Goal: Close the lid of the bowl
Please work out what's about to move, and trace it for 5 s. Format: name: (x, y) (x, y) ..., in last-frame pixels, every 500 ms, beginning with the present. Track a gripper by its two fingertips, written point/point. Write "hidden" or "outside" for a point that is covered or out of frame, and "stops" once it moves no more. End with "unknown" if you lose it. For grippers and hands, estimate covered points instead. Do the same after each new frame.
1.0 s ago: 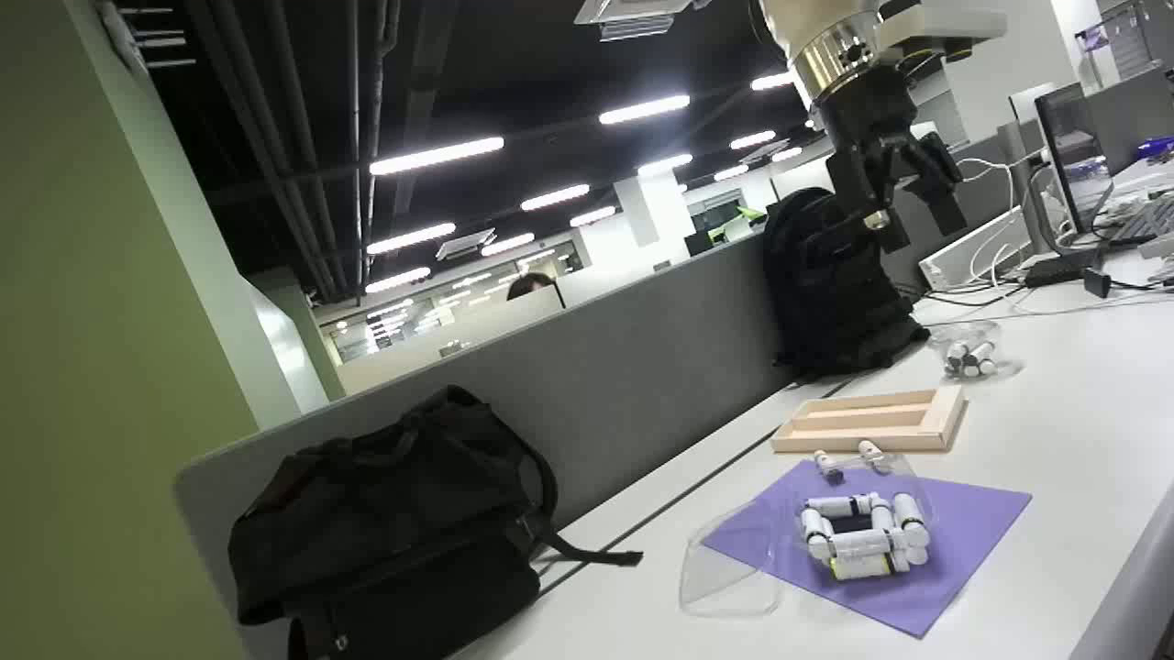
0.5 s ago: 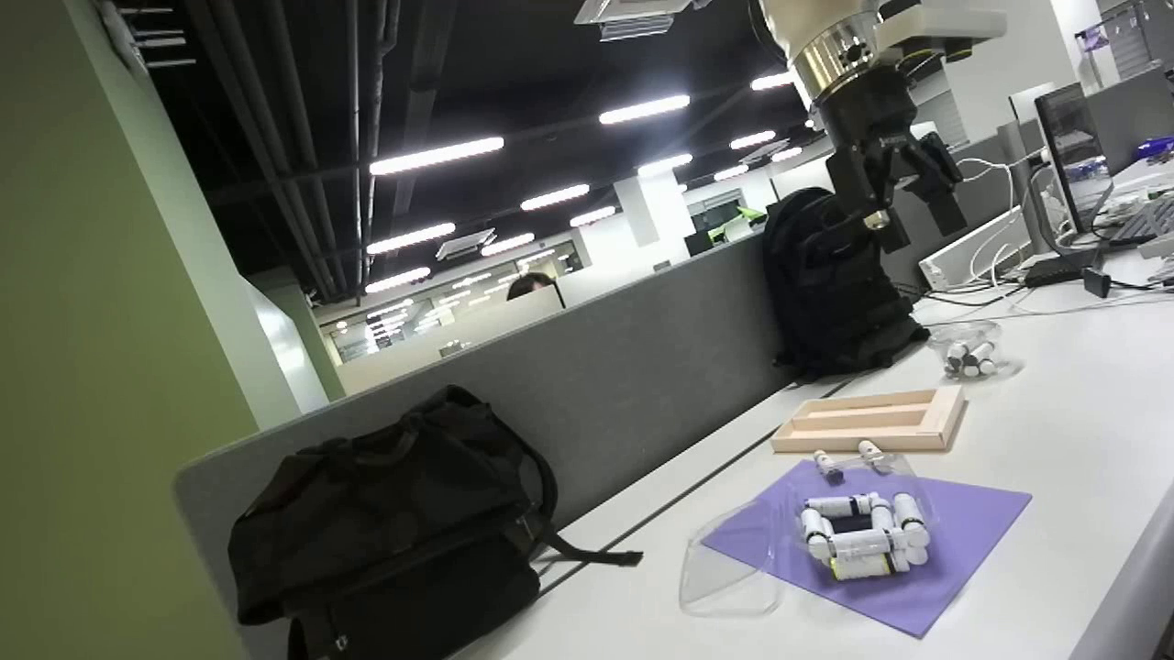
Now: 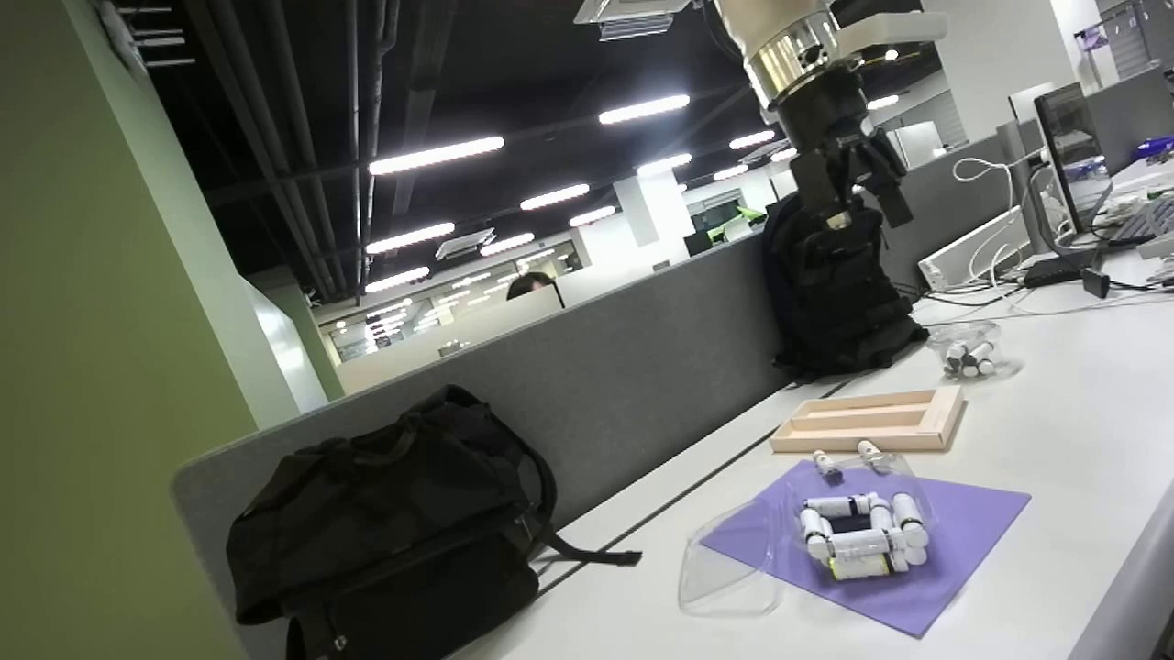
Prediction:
clear plastic lid: (730, 559) (730, 559) (730, 559) (730, 559) (730, 559) (730, 559) (730, 559) (730, 559) (730, 558) (730, 552) (729, 533)
gripper: (897, 225)/(859, 247) (754, 255)/(743, 297) (679, 318)/(691, 371) (676, 312)/(688, 365) (647, 365)/(670, 420) (640, 455)/(675, 511) (662, 513)/(705, 565) (695, 548)/(744, 597) (710, 561)/(761, 609) (703, 545)/(752, 590) (697, 526)/(745, 569)

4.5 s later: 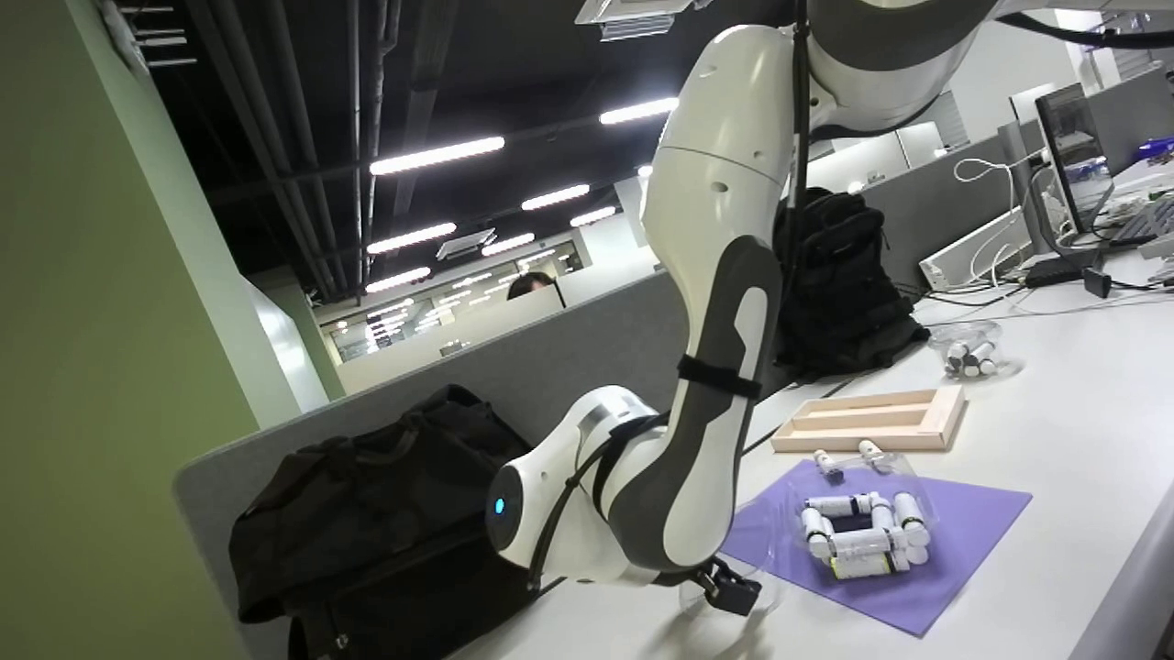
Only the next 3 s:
clear plastic lid: (730, 554) (729, 534) (729, 515) (728, 495) (728, 475) (733, 460) (741, 453)
gripper: (703, 546)/(752, 592) (698, 527)/(746, 570) (679, 500)/(724, 540) (669, 471)/(713, 509) (660, 448)/(702, 485) (658, 435)/(702, 469) (675, 414)/(722, 444)

